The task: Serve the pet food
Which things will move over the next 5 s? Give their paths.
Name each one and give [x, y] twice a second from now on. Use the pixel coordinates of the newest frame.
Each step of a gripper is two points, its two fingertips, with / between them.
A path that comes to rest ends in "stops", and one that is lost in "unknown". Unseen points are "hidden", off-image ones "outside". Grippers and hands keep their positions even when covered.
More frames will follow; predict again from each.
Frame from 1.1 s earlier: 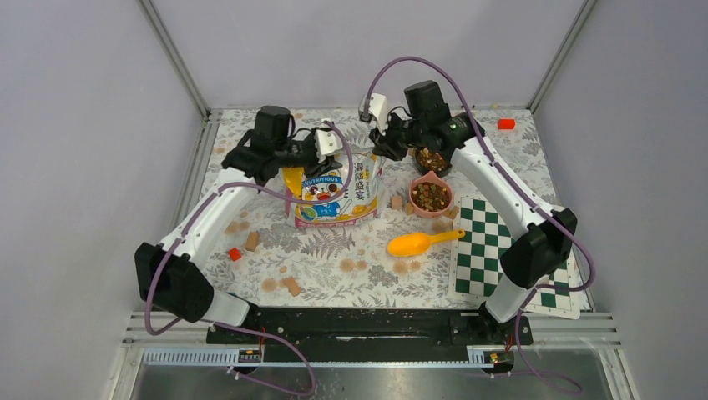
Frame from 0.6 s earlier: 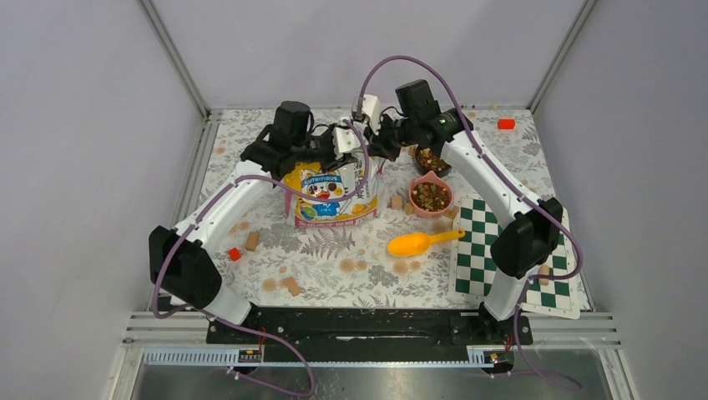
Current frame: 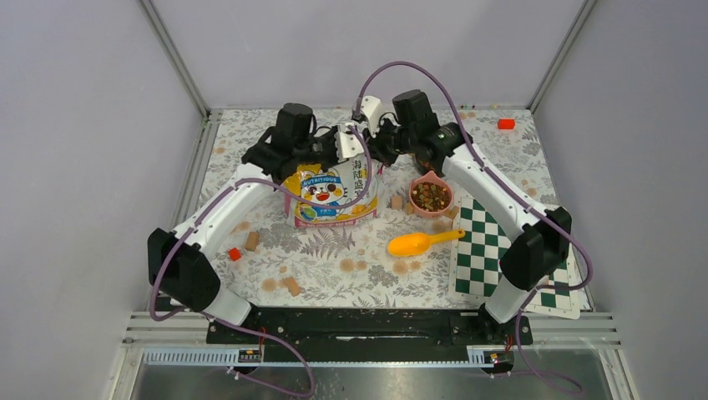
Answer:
yellow and white pet food bag: [332, 189] [332, 189] [333, 188] [339, 184] [351, 180] [357, 178] [357, 178] [339, 178] [313, 178] [304, 178] [304, 178]
robot's left gripper: [355, 152]/[355, 152] [332, 153]/[332, 154] [297, 154]/[297, 155] [268, 159]/[269, 159] [207, 154]/[212, 160] [207, 132]/[238, 140] [241, 156]/[251, 149] [285, 171]/[288, 166] [245, 187]/[257, 171] [199, 190]/[226, 166] [192, 212]/[224, 190]
robot's right gripper: [369, 153]/[369, 153] [370, 152]/[370, 152] [372, 152]/[372, 152] [372, 153]/[372, 153] [387, 151]/[400, 141] [399, 125]/[419, 121] [435, 160]/[436, 160] [394, 177]/[401, 181] [348, 171]/[360, 176] [418, 137]/[437, 144] [499, 175]/[535, 192]

